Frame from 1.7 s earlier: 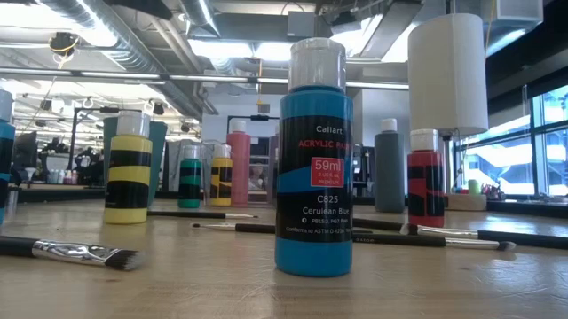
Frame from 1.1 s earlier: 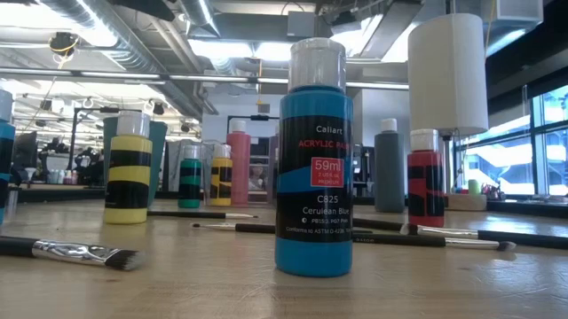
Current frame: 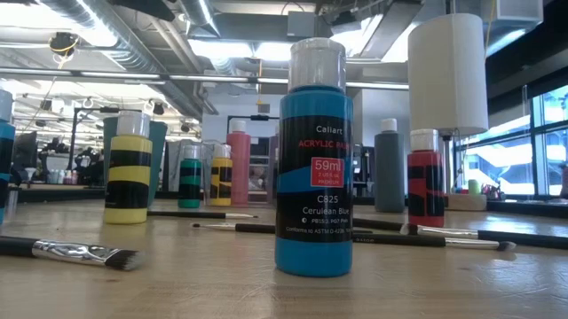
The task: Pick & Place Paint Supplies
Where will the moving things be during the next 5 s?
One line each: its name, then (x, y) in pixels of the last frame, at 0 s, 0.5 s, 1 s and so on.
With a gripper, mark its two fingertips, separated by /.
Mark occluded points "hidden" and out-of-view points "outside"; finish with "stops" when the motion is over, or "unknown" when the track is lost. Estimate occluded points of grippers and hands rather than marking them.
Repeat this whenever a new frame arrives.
robot's left gripper: (173, 19)/(176, 1) (173, 19)/(176, 1) (174, 19)/(176, 1) (174, 19)/(176, 2) outside outside outside outside outside outside outside

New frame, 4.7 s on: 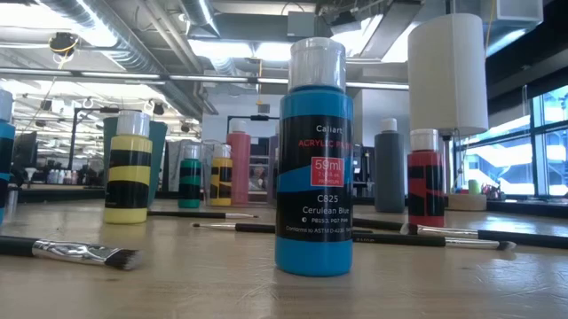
thin black paintbrush: hidden hidden hidden hidden hidden hidden hidden (182, 17) (158, 57) (146, 78) (140, 86)
robot's left gripper: outside outside outside outside outside outside outside (189, 15)/(190, 13) (168, 64)/(170, 63) (150, 83)/(152, 82) (149, 96)/(151, 95)

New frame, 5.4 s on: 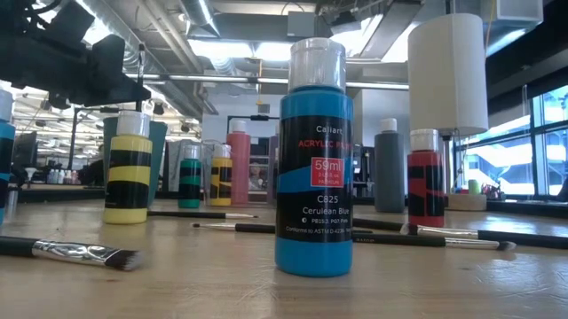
robot's left gripper: (148, 96)/(151, 96) (148, 96)/(151, 95) (147, 98)/(151, 96) (145, 98)/(153, 95) (156, 88)/(162, 84) (172, 36)/(171, 28) outside outside outside outside outside

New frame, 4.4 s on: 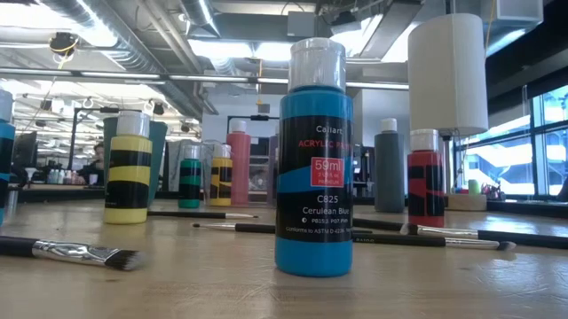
robot's left gripper: outside outside outside (150, 60)/(144, 20) (140, 82)/(154, 40) (123, 111)/(143, 81) (121, 140)/(142, 117) (127, 145)/(149, 126) (124, 154)/(144, 137) (135, 161)/(155, 147) (128, 161)/(145, 147)

